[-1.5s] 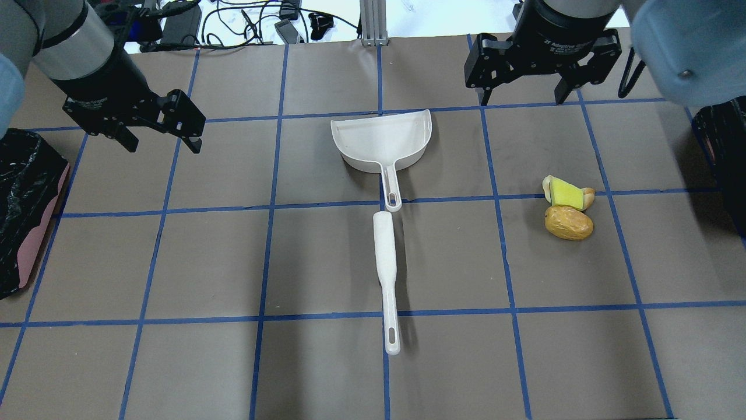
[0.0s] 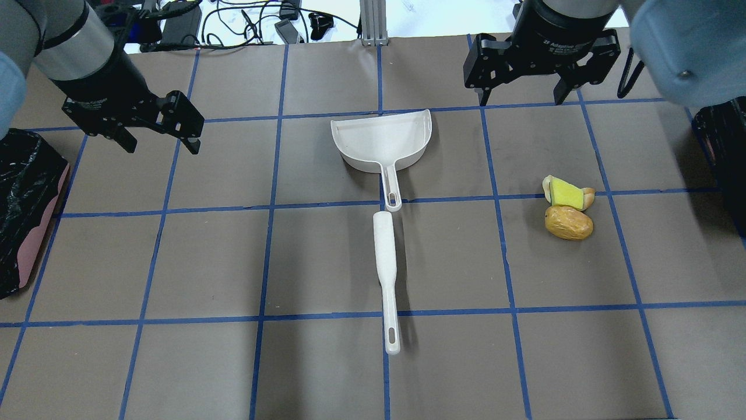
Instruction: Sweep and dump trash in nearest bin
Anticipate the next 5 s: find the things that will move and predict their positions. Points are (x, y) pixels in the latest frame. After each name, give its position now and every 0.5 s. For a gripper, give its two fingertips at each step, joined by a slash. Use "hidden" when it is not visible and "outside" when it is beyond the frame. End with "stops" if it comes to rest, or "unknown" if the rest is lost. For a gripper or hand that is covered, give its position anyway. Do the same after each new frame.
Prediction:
robot's left gripper: (136, 148)/(195, 148) (137, 148)/(196, 149) (152, 167)/(208, 167) (181, 197)/(232, 196) (218, 229)/(252, 229) (239, 260)/(292, 262) (276, 291)/(325, 293) (315, 311)/(365, 314) (339, 322)/(388, 324) (353, 321)/(400, 323) (360, 320)/(404, 321)
robot's right gripper: (484, 101)/(552, 100) (484, 102)/(553, 101) (484, 102)/(553, 101) (484, 102)/(553, 101) (482, 106)/(548, 104) (460, 120)/(514, 118) (449, 143)/(497, 142) (445, 168)/(491, 167) (420, 164)/(464, 164) (376, 165)/(418, 167) (367, 184)/(406, 184)

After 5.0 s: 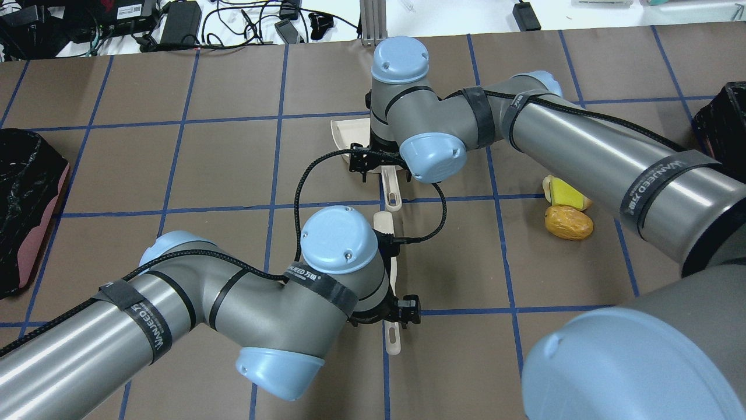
white dustpan: (384, 145) (384, 145) (384, 145) (386, 144) (386, 145) (386, 147) (387, 148) (400, 145) (414, 141) (435, 138) (517, 142)
white hand brush: (387, 275) (389, 275) (390, 275) (386, 275) (376, 270) (366, 264) (328, 255) (293, 229) (258, 201) (227, 174) (238, 163)
robot's left gripper: (360, 320)/(404, 321) (365, 319)/(406, 319) (381, 320)/(395, 320) (377, 320)/(391, 320) (365, 318)/(380, 318) (343, 308)/(358, 309) (313, 307)/(328, 308) (269, 291)/(285, 293) (219, 246)/(235, 246) (211, 220)/(226, 219) (225, 211)/(240, 209)
robot's right gripper: (367, 184)/(406, 184) (378, 191)/(400, 190) (384, 189)/(398, 189) (393, 188)/(396, 187) (385, 190)/(405, 189) (379, 190)/(411, 187) (382, 189)/(407, 187) (390, 188)/(405, 186) (404, 179)/(419, 178) (472, 173)/(487, 168) (567, 167)/(578, 158)

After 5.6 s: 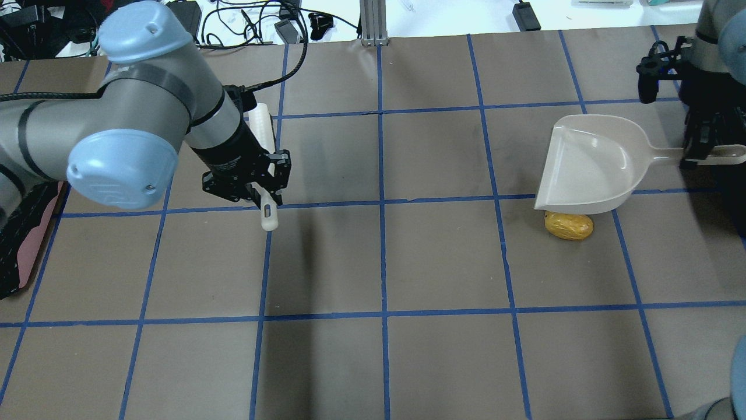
white dustpan: (604, 163) (636, 179) (655, 192) stops
white hand brush: (263, 161) (315, 171) (377, 188) (432, 207) (471, 217) (498, 222) (523, 227) (546, 228) (564, 221) (585, 216) (604, 216)
yellow sponge piece: hidden (567, 194) (567, 194) (567, 194) (567, 194) hidden hidden hidden hidden hidden (606, 187)
robot's left gripper: (263, 205)/(278, 201) (329, 210)/(343, 204) (388, 226)/(401, 221) (445, 242)/(458, 237) (492, 259)/(505, 254) (523, 267)/(536, 262) (540, 261)/(553, 257) (556, 268)/(569, 262) (573, 259)/(585, 253) (595, 251)/(608, 246) (617, 257)/(631, 252)
robot's right gripper: (685, 169)/(686, 156) (745, 164)/(738, 151) outside outside/(739, 165) outside outside stops

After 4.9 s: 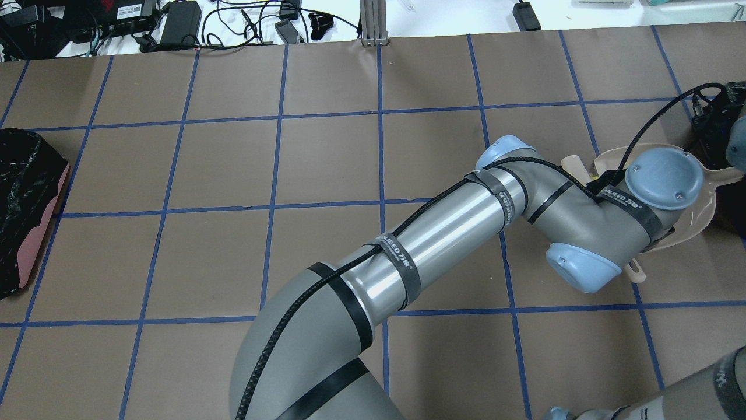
white hand brush: (603, 216) (615, 214) (638, 211) (631, 222) (601, 237) (596, 249) (607, 262) (622, 268) (621, 252) (628, 226) (635, 219)
yellow sponge piece: (605, 187) (606, 187) hidden hidden hidden hidden (634, 203) (634, 203) (634, 203) hidden hidden
small croissant: hidden hidden hidden hidden (599, 190) (599, 190) (601, 190) (601, 190) (604, 188) (614, 179) (622, 178)
robot's left gripper: (611, 254)/(624, 249) (641, 259)/(654, 253) (666, 249)/(679, 241) (641, 261)/(654, 254) (608, 276)/(620, 269) (621, 282)/(630, 272) (637, 298)/(646, 288) (658, 298)/(666, 287) (648, 291)/(660, 283) (638, 266)/(652, 261) (643, 253)/(657, 249)

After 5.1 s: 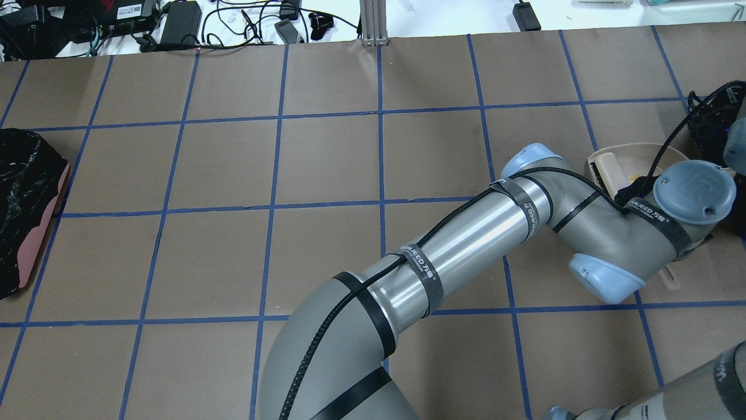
white dustpan: (652, 195) (654, 194) (661, 174) (684, 150) (722, 122) (738, 123) hidden hidden hidden hidden hidden
white hand brush: (638, 217) (605, 203) (513, 164) (439, 160) (388, 195) (375, 225) (377, 248) (381, 257) (384, 264) (386, 268) (389, 271)
yellow sponge piece: hidden (667, 205) (674, 189) (697, 168) (733, 145) hidden hidden hidden hidden hidden hidden
brown potato-shaped bun: hidden (646, 213) (650, 195) (672, 172) (711, 148) (738, 150) hidden hidden hidden hidden hidden
small croissant: (625, 177) hidden (628, 142) (649, 129) (689, 101) (721, 101) hidden hidden hidden hidden hidden
robot's left gripper: (644, 258)/(659, 254) (613, 250)/(627, 243) (526, 205)/(539, 199) (432, 190)/(445, 187) (380, 237)/(394, 236) (369, 281)/(384, 280) (374, 295)/(388, 294) (379, 303)/(393, 302) (378, 308)/(392, 308) (375, 313)/(389, 313) (373, 314)/(391, 314)
robot's right gripper: (738, 185)/(732, 172) (738, 184)/(731, 171) (740, 176)/(735, 162) outside outside outside outside outside outside outside outside

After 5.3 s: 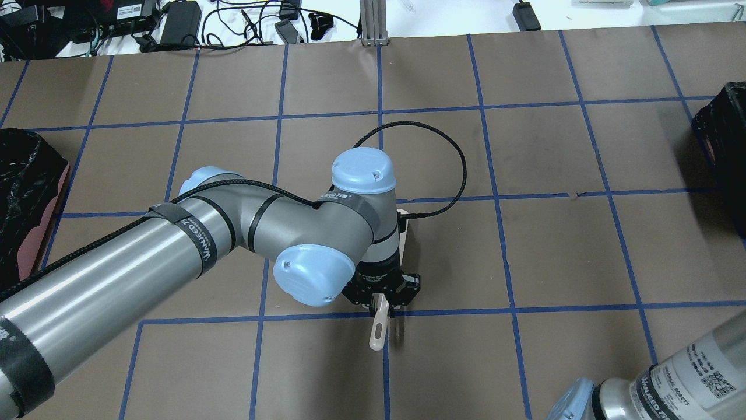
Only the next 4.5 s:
robot's left gripper: (374, 309)/(392, 309) (367, 268)/(413, 268) (327, 197)/(378, 192) (235, 142)/(288, 143) (185, 152)/(242, 149) (162, 165)/(222, 164) (153, 164)/(213, 162) stops

